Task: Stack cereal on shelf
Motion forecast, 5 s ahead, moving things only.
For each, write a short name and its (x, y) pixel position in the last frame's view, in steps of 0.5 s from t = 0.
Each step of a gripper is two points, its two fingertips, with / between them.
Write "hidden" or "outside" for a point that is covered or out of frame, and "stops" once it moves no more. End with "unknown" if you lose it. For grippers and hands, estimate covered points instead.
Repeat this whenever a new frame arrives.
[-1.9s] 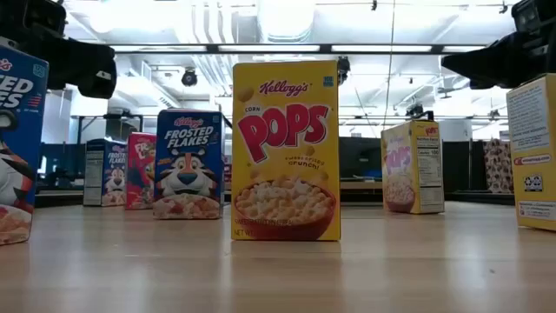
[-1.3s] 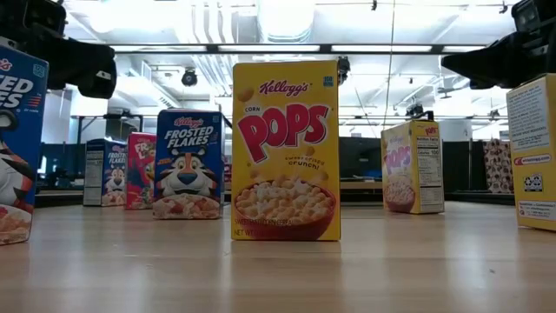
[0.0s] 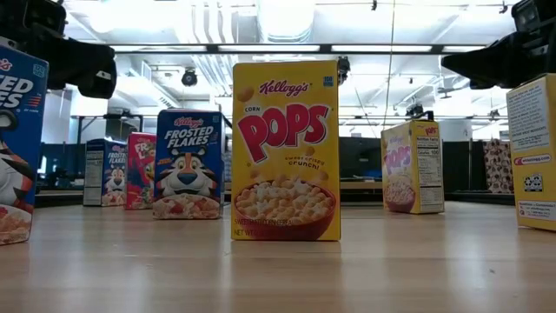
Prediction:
robot's left gripper: (111, 54)/(111, 54) (111, 48)/(111, 48) outside outside outside outside outside stops
robot's right gripper: (440, 79)/(440, 79) (440, 77)/(440, 77) (444, 25)/(444, 26) (433, 13)/(433, 13) (401, 15)/(401, 16) (428, 47)/(428, 47) (405, 57)/(405, 57) (391, 88)/(406, 96) (392, 120)/(412, 125) (397, 135)/(412, 136) (398, 135)/(410, 136)

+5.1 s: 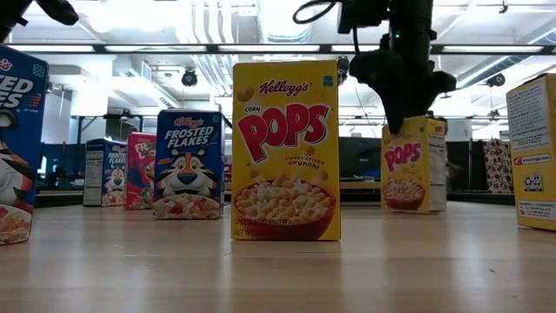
yellow Corn Pops cereal box: (414, 164) (386, 152) (357, 139) (335, 133) (337, 152) stops
robot's right gripper: (397, 132)/(408, 134) (353, 89)/(360, 93) (322, 84)/(327, 86) (336, 115)/(336, 114) (331, 133)/(330, 130) (329, 131)/(328, 127) (326, 129)/(326, 126) (325, 122)/(325, 118) (326, 91)/(327, 93) (342, 143)/(342, 143) (342, 155)/(342, 155)

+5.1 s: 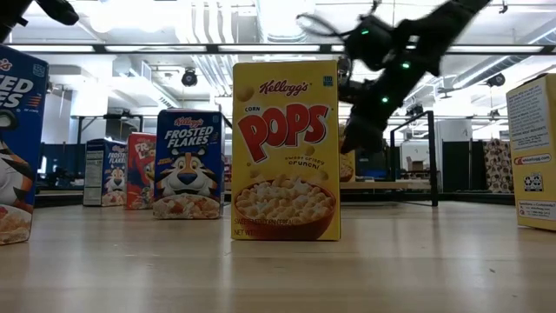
robot's right gripper: (342, 150)/(342, 150) (344, 134)/(344, 134) (336, 159)/(336, 159) (339, 162)/(339, 162) (341, 164)/(341, 164) (336, 164)/(336, 164) (334, 162)/(334, 162) (338, 165)/(338, 165) (336, 163)/(336, 163) (336, 164)/(336, 164) (334, 129)/(334, 129)

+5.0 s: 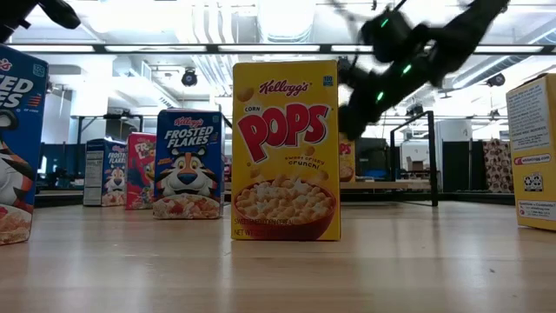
robot's left gripper: outside outside outside (274, 18)/(274, 18) (296, 59)/(299, 49) (300, 116)/(303, 112) (296, 125)/(296, 119) (296, 123)/(296, 120) (297, 76)/(294, 74) (274, 100)/(273, 101) (265, 124)/(265, 125)
robot's right gripper: (334, 129)/(334, 129) (367, 86)/(367, 86) (393, 61)/(393, 61) (397, 57)/(397, 57) (397, 59)/(397, 59) stops

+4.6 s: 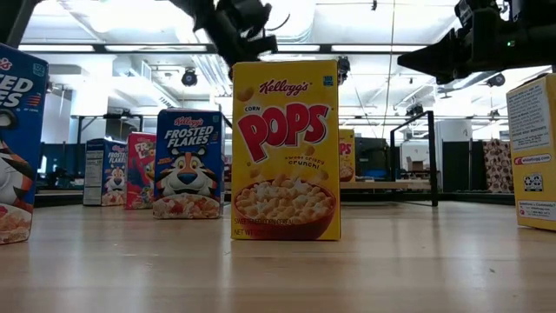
robot's left gripper: (270, 106)/(269, 107) (264, 128)/(265, 128) (263, 132)/(264, 133) (262, 128)/(263, 130) (263, 114)/(262, 114) (266, 142)/(266, 142) (258, 161)/(258, 161) (263, 160)/(263, 160) (262, 159)/(262, 159) (262, 159)/(262, 159) (270, 114)/(270, 114)

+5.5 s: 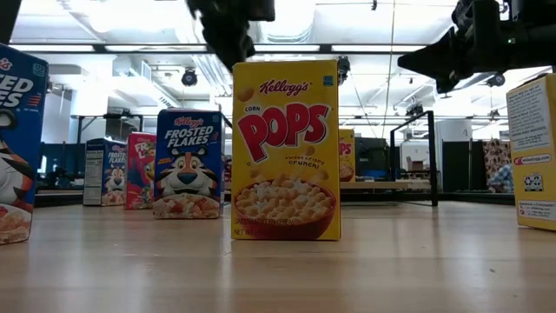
blue Frosted Flakes cereal box: (189, 164) (189, 164) (189, 164) (189, 164) (189, 164) (188, 164) (201, 146) (253, 97) (301, 67) hidden hidden
robot's left gripper: (241, 84)/(241, 84) (209, 75)/(208, 75) (203, 95)/(199, 86) (205, 113)/(196, 103) (202, 131)/(192, 122) (200, 130)/(194, 125) (202, 127)/(197, 122) (258, 57)/(254, 52) (297, 52)/(299, 50) (304, 106)/(308, 107) (301, 111)/(304, 112)

